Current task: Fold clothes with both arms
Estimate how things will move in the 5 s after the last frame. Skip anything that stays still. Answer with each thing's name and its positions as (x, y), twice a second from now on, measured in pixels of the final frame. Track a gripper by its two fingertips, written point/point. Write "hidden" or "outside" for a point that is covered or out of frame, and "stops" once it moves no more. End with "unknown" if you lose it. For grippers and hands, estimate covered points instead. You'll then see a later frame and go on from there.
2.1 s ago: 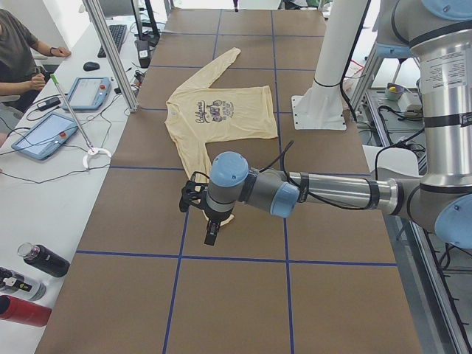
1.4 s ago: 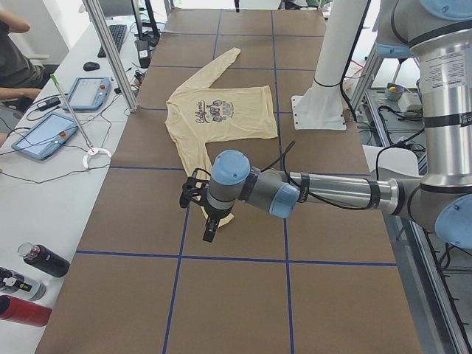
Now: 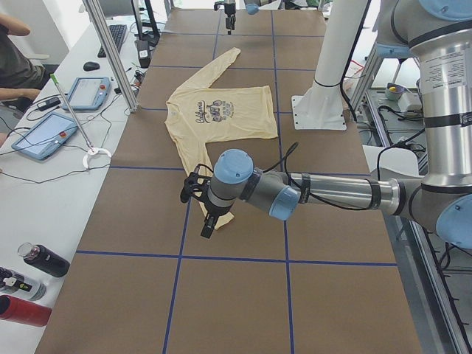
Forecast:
robot's right gripper: (228, 41)/(232, 36) (230, 47)/(234, 42) (232, 49)/(236, 44) (232, 49)/(236, 45) (233, 50)/(236, 47) (234, 49)/(234, 49) (234, 48)/(234, 48) (236, 44)/(236, 44) (225, 46)/(225, 46) (212, 58)/(212, 58) (199, 68)/(199, 68)

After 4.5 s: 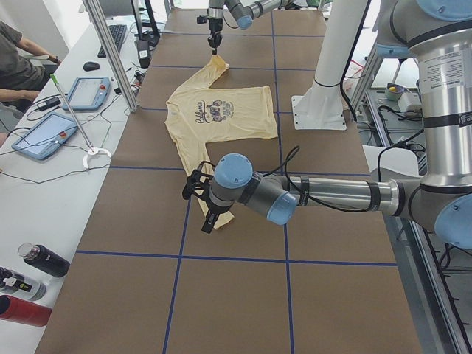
robot's left gripper: (207, 226)/(218, 203) (208, 228)/(218, 204) (208, 228)/(218, 204) (208, 229)/(218, 205) (208, 230)/(218, 207) (208, 230)/(218, 206) (208, 229)/(218, 206) (207, 227)/(216, 203) (197, 223)/(206, 201) (197, 231)/(204, 212) (208, 232)/(212, 216)
robot's right gripper: (213, 57)/(213, 57) (200, 68)/(200, 68) (192, 72)/(192, 72) (187, 85)/(187, 85) (190, 101)/(190, 101) (194, 110)/(194, 110) (193, 115)/(193, 115) (190, 118)/(195, 114) (202, 100)/(210, 95) (213, 74)/(220, 70) (218, 59)/(224, 55)

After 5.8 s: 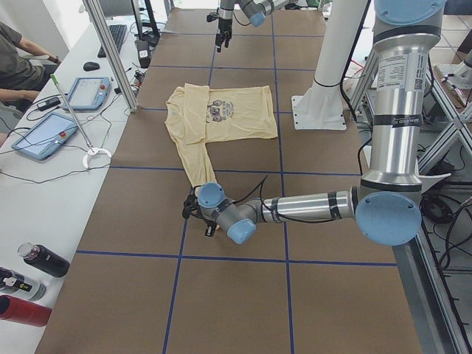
yellow long-sleeved shirt: (213, 126) (213, 126) (213, 126) (213, 126) (214, 123) (215, 120) (217, 117) (219, 114) stops
robot's left gripper: (213, 230)/(216, 220) (214, 232)/(216, 223) (215, 228)/(215, 228) (217, 206)/(217, 206) (204, 154)/(204, 154) (201, 110)/(201, 110) (203, 80)/(203, 80) (199, 64)/(199, 64) (200, 64)/(200, 64) (199, 66)/(199, 66) (198, 73)/(198, 60)
robot's right gripper: (219, 53)/(226, 48) (219, 53)/(226, 48) (219, 53)/(226, 48) (218, 50)/(225, 46) (218, 40)/(225, 36) (219, 33)/(224, 28) (218, 30)/(223, 25) stops

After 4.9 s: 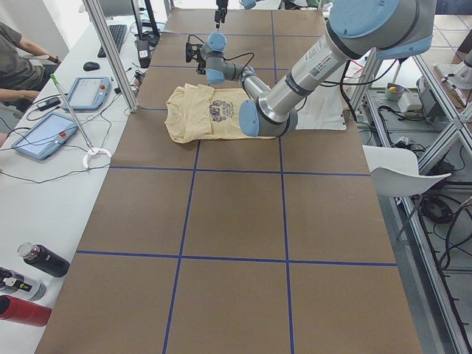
robot's left gripper: (198, 72)/(198, 61) (207, 81)/(207, 65) (219, 95)/(220, 79) (229, 104)/(229, 88) (230, 105)/(230, 88) (230, 105)/(230, 87) (230, 106)/(230, 88) (230, 106)/(230, 89) (230, 107)/(230, 90) (230, 107)/(230, 90) (234, 101)/(233, 83)
robot's right gripper: (218, 29)/(223, 24) (221, 36)/(229, 32) (234, 53)/(243, 50) (256, 72)/(265, 69) (260, 79)/(269, 77) (262, 85)/(271, 83) (261, 86)/(269, 84) (260, 87)/(269, 85) (261, 88)/(267, 86) (264, 85)/(264, 85) (270, 80)/(270, 80)

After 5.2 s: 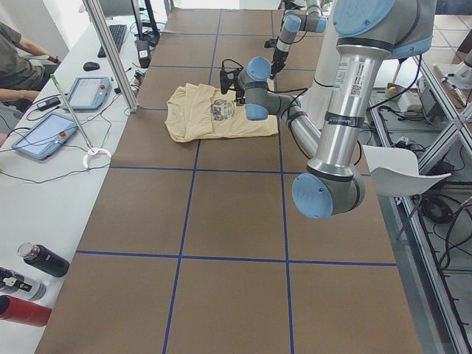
yellow long-sleeved shirt: (221, 111) (224, 110) (227, 110) (229, 109) (229, 109) (229, 109) (229, 108) (229, 107) (233, 106) stops
robot's left gripper: (238, 101)/(236, 84) (263, 112)/(257, 96) (282, 129)/(277, 117) (285, 134)/(280, 124) (284, 133)/(279, 126) (283, 132)/(280, 128) (281, 126)/(281, 126) (287, 116)/(287, 116) (291, 112)/(291, 112) (292, 109)/(292, 109) (288, 104)/(288, 104)
robot's right gripper: (274, 78)/(274, 78) (280, 78)/(280, 77) (280, 78)/(280, 78) (280, 78)/(280, 78) (280, 78)/(280, 78) (280, 78)/(280, 78) (279, 77)/(279, 77) (279, 75)/(279, 75) (283, 71)/(283, 71) (287, 69)/(287, 69) (282, 63)/(282, 63)

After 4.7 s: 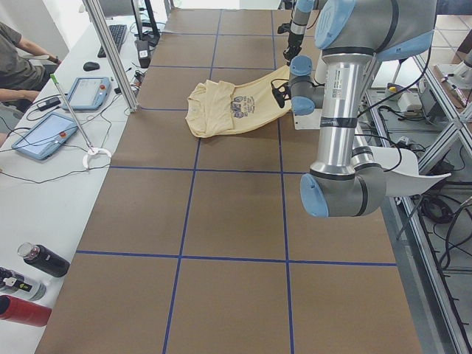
yellow long-sleeved shirt: (237, 105) (231, 107) (225, 109) (219, 109) (216, 109) stops
robot's left gripper: (293, 108)/(293, 108) (273, 104)/(273, 104) (243, 106)/(243, 106) (224, 108)/(224, 107) (209, 113)/(209, 113) (200, 121)/(200, 120) (191, 122)/(191, 122) (187, 124)/(187, 123) (187, 126)/(186, 123) (187, 121)/(185, 115) (189, 118)/(187, 112)
robot's right gripper: (288, 66)/(288, 66) (270, 63)/(270, 63) (243, 63)/(243, 63) (220, 62)/(220, 62) (201, 69)/(201, 69) (198, 75)/(198, 75) (195, 78)/(195, 78) (194, 79)/(195, 79) (188, 80)/(196, 77) (195, 77)/(204, 74) (220, 79)/(229, 77)

